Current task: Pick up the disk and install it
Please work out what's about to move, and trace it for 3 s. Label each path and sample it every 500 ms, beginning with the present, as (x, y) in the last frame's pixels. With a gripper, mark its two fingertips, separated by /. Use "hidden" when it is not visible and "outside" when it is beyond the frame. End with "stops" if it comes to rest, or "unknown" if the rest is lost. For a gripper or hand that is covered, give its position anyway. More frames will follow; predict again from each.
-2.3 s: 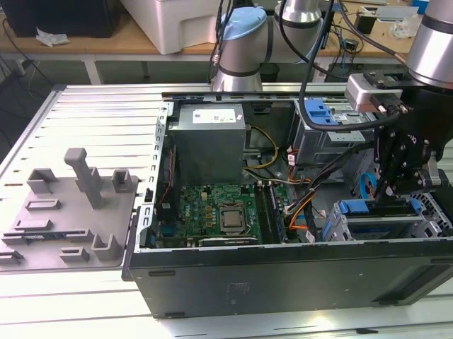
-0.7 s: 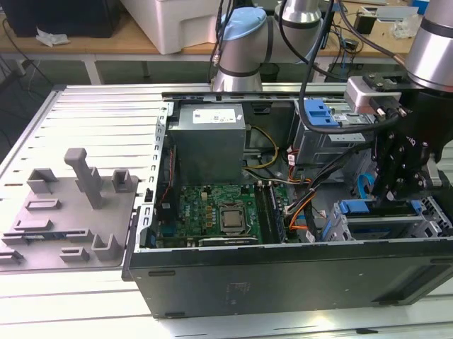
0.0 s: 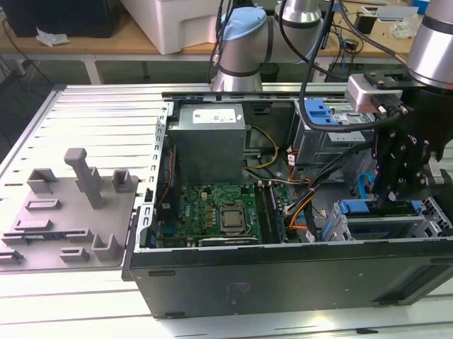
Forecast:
gripper: (379, 193)/(387, 207) (386, 183)/(395, 198) (394, 170)/(404, 184) (390, 166)/(400, 181) (384, 166)/(393, 180) (378, 173)/(379, 174) (370, 175)/(370, 175)

